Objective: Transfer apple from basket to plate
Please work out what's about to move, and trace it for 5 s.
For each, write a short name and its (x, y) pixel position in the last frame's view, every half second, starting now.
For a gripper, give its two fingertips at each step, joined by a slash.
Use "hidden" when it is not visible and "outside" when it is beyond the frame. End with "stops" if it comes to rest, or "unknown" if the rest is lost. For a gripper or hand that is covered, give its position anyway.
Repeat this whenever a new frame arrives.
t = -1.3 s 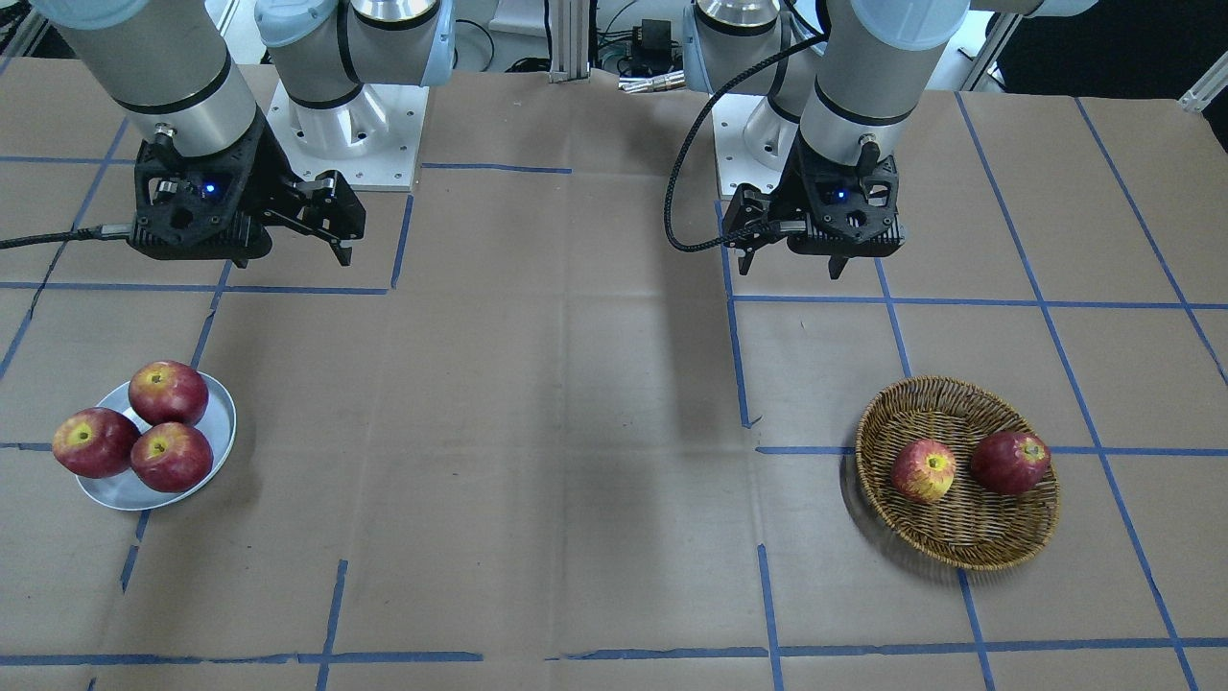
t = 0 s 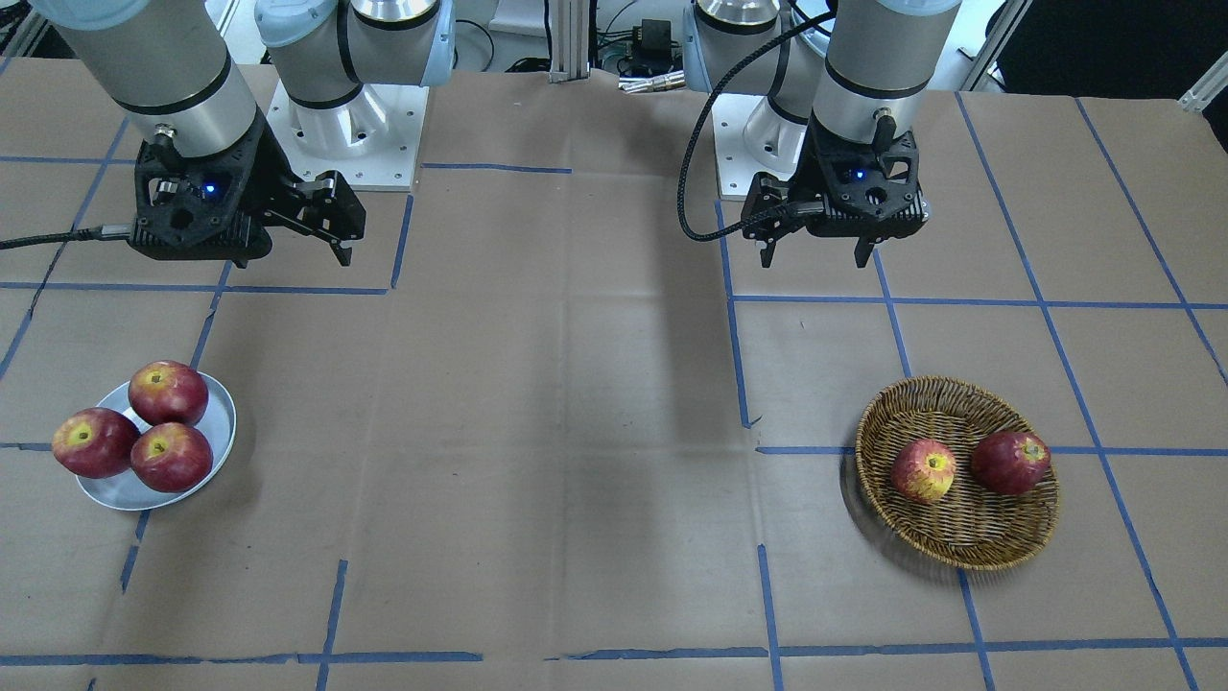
red-yellow apple: (925, 470) (925, 470) (925, 470) (925, 470) (925, 470) (925, 470) (925, 470) (920, 469) (870, 450) (819, 431) (742, 412)
robot's left gripper: (852, 264)/(768, 264) (873, 289)/(787, 288) (939, 367)/(854, 355) (973, 437)/(892, 417) (971, 483)/(895, 461) (964, 491)/(894, 471) (953, 480)/(886, 466) (948, 474)/(883, 464) (948, 480)/(895, 474) (922, 459)/(880, 457) (755, 406)/(712, 410)

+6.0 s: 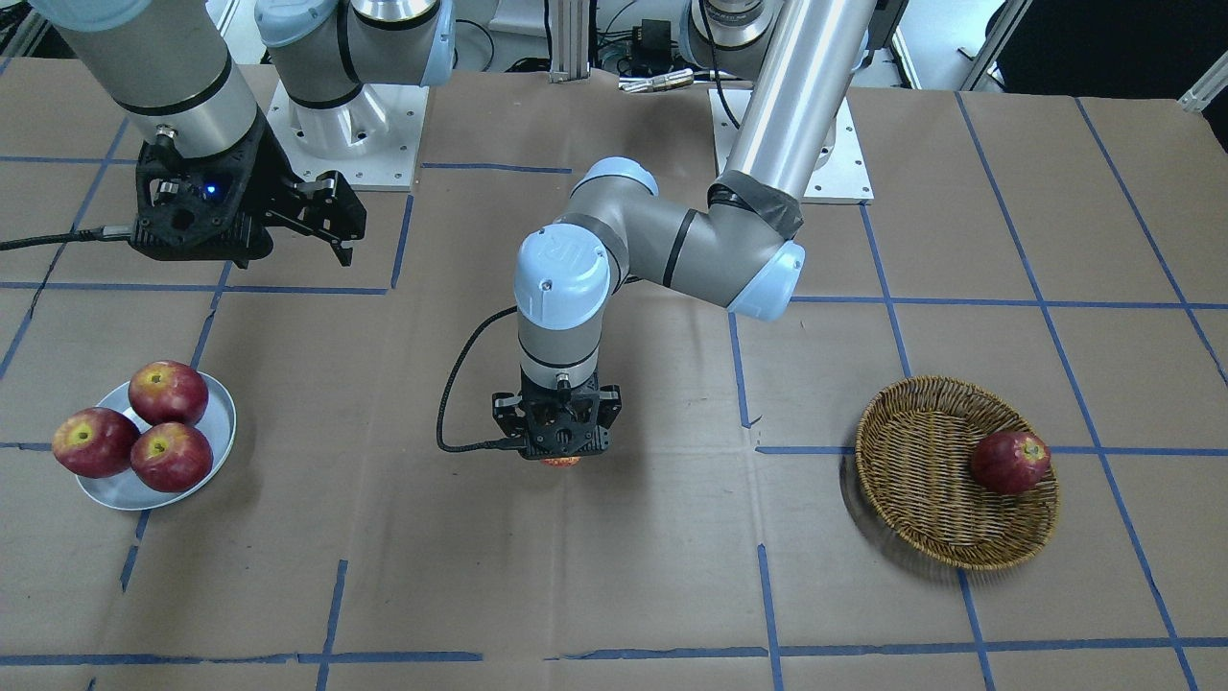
robot's left gripper: (577, 438)/(536, 440) (580, 446)/(539, 447) (581, 448)/(538, 449) (592, 445)/(523, 447) (639, 419)/(561, 420) (755, 327)/(669, 316) (807, 253)/(722, 239) (807, 249)/(724, 235) (818, 249)/(734, 237) (848, 247)/(761, 241) (846, 251)/(759, 246)
robot's right gripper: (345, 258)/(251, 260) (345, 258)/(251, 260) (345, 258)/(251, 260) (345, 258)/(251, 260) (344, 258)/(251, 260) (352, 269)/(257, 269) (436, 320)/(345, 317) (537, 387)/(454, 381) (574, 434)/(497, 430) (592, 455)/(520, 452) (585, 447)/(517, 444)

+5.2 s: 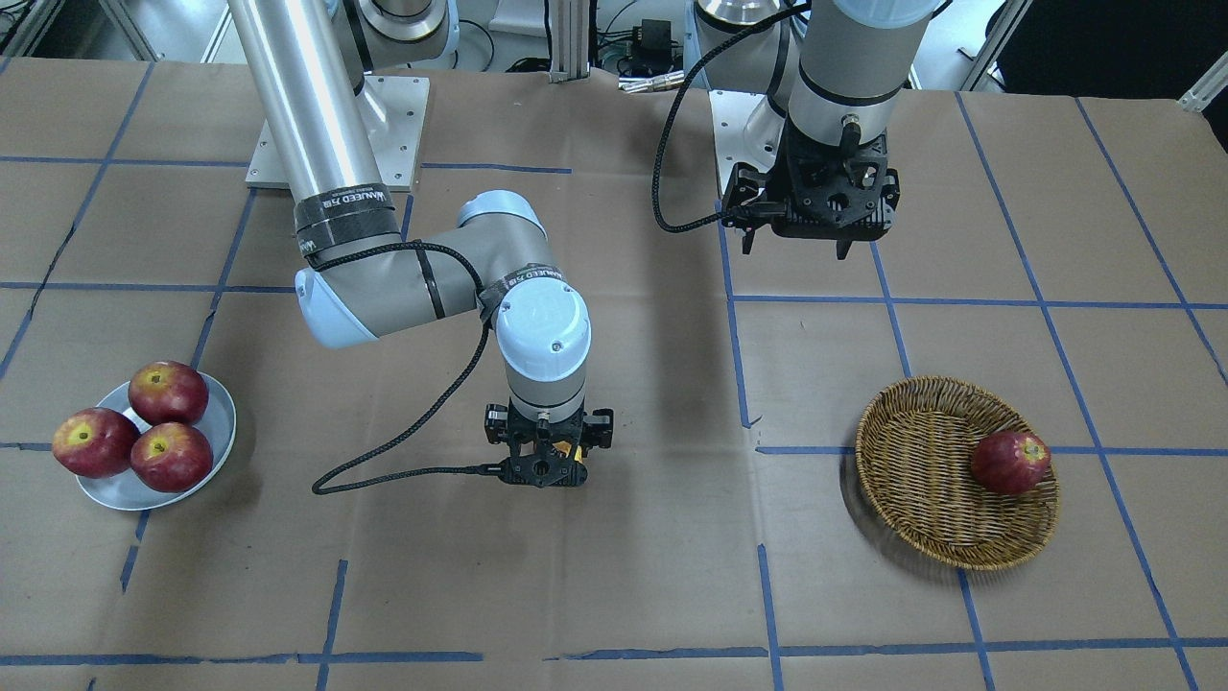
red-yellow apple: (560, 447) (514, 446) (467, 446) (393, 439) (278, 424) (163, 408) (112, 403) stops
robot's left gripper: (836, 254)/(751, 248) (818, 260)/(734, 254) stops
robot's right gripper: (583, 447)/(518, 444) (571, 454)/(529, 452) (539, 455)/(494, 451) (388, 429)/(338, 427) (216, 388)/(164, 392) (144, 388)/(93, 395) (143, 403)/(93, 409) (146, 408)/(96, 415) (152, 407)/(75, 416) (130, 387)/(37, 397) (207, 322)/(107, 326)

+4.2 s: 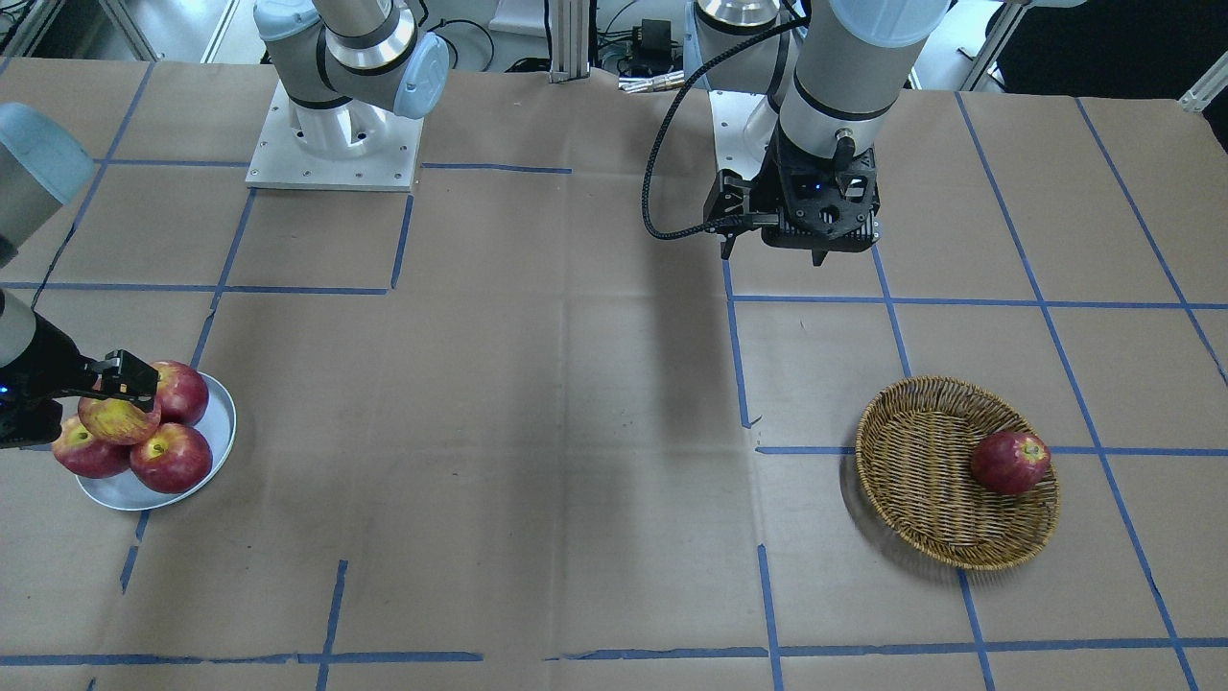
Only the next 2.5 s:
robot's right gripper: (147, 405)/(62, 415) (138, 366)/(40, 376) (257, 302)/(158, 304) (326, 260)/(230, 264) stops

